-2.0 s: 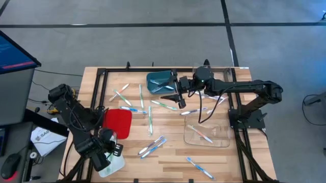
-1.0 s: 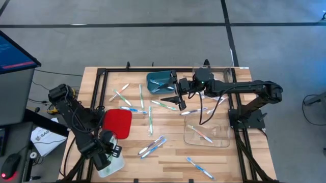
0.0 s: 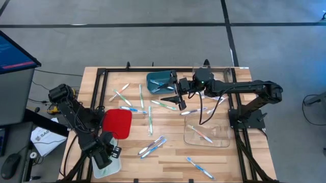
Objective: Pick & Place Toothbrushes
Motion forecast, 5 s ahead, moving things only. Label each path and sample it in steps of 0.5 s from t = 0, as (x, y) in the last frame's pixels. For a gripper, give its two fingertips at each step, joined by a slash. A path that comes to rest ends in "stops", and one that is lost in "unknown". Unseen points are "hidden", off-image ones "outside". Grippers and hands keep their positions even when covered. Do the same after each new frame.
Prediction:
robot's left gripper: (109, 149)/(111, 150) (109, 149)/(112, 150) (116, 143)/(118, 144) (120, 138)/(122, 140) (125, 134)/(126, 137) (132, 130)/(133, 133) (139, 128)/(139, 131) (148, 133)/(148, 136) (156, 136)/(155, 140) (164, 132)/(163, 136) (164, 128)/(163, 132)
robot's right gripper: (160, 99)/(158, 89) (160, 99)/(158, 89) (160, 99)/(158, 89) (162, 104)/(159, 94) (171, 115)/(167, 105) (176, 126)/(173, 115) (183, 133)/(181, 122) (189, 139)/(188, 127) (192, 144)/(191, 132) (188, 150)/(188, 137) (187, 130)/(189, 118)

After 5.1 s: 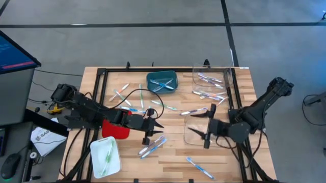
robot's left gripper: (164, 128)/(163, 131) (162, 126)/(161, 130) (161, 127)/(161, 131) (161, 128)/(161, 131) (161, 128)/(161, 131) (159, 127)/(158, 130) (159, 123)/(159, 126) (158, 119)/(158, 122) (159, 113)/(159, 116) (158, 112)/(159, 115) (159, 115)/(159, 118)
robot's right gripper: (188, 127)/(190, 116) (188, 117)/(192, 107) (187, 114)/(188, 104) (195, 123)/(191, 112) (195, 127)/(190, 116) (200, 98)/(201, 87) (214, 98)/(216, 90) (217, 103)/(218, 97) (221, 107)/(221, 102) (218, 108)/(218, 102) (218, 110)/(217, 104)

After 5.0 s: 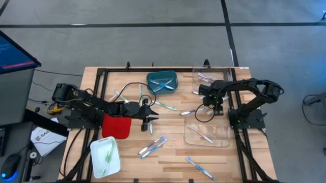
orange toothbrush: (218, 105) (218, 105) (216, 102) (214, 100) (213, 98) hidden hidden hidden (203, 121) hidden hidden
robot's left gripper: (159, 115)/(159, 118) (159, 116)/(159, 119) (159, 116)/(159, 119) (156, 117)/(156, 120) (156, 117)/(156, 120) (156, 117)/(156, 120) (156, 117)/(156, 120) (156, 124)/(155, 127) (155, 137)/(154, 141) stops
robot's right gripper: (218, 110)/(217, 104) (218, 108)/(218, 105) (218, 108)/(218, 107) (212, 103)/(212, 103) (207, 95)/(207, 95) (203, 106)/(203, 106) (205, 121)/(205, 120) (201, 125)/(201, 125) (205, 126)/(205, 126) (205, 128)/(205, 127) (205, 128)/(205, 128)

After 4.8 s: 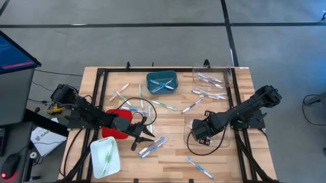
robot's left gripper: (155, 138)/(154, 141) (155, 138)/(154, 141) (155, 138)/(154, 141) (155, 138)/(154, 141) (155, 138)/(154, 141) (155, 138)/(154, 142) (155, 138)/(154, 141) (157, 133)/(156, 136) (156, 134)/(155, 137) (157, 128)/(157, 131) (158, 114)/(158, 117)
robot's right gripper: (204, 129)/(204, 129) (205, 129)/(205, 129) (204, 131)/(204, 130) (205, 128)/(205, 127) (204, 130)/(204, 126) (198, 129)/(198, 124) (189, 126)/(189, 120) (180, 120)/(181, 115) (173, 126)/(174, 121) (177, 115)/(176, 109) (175, 111)/(175, 105)

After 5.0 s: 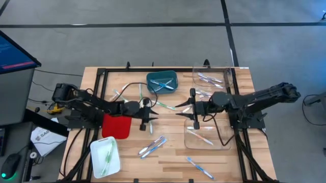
robot's left gripper: (158, 114)/(158, 118) (159, 109)/(159, 112) (160, 108)/(160, 111) (162, 106)/(162, 109) (162, 106)/(162, 109) (162, 107)/(162, 110) (162, 107)/(162, 110) (162, 107)/(162, 110) (162, 107)/(162, 110) (159, 108)/(159, 111) (159, 108)/(158, 112)
robot's right gripper: (175, 112)/(175, 106) (175, 92)/(175, 86) (175, 92)/(175, 85) (177, 83)/(179, 78) (182, 78)/(185, 75) (182, 83)/(184, 79) (182, 84)/(184, 80) (182, 84)/(184, 80) (194, 92)/(196, 90) (193, 100)/(195, 97) (206, 98)/(208, 95)

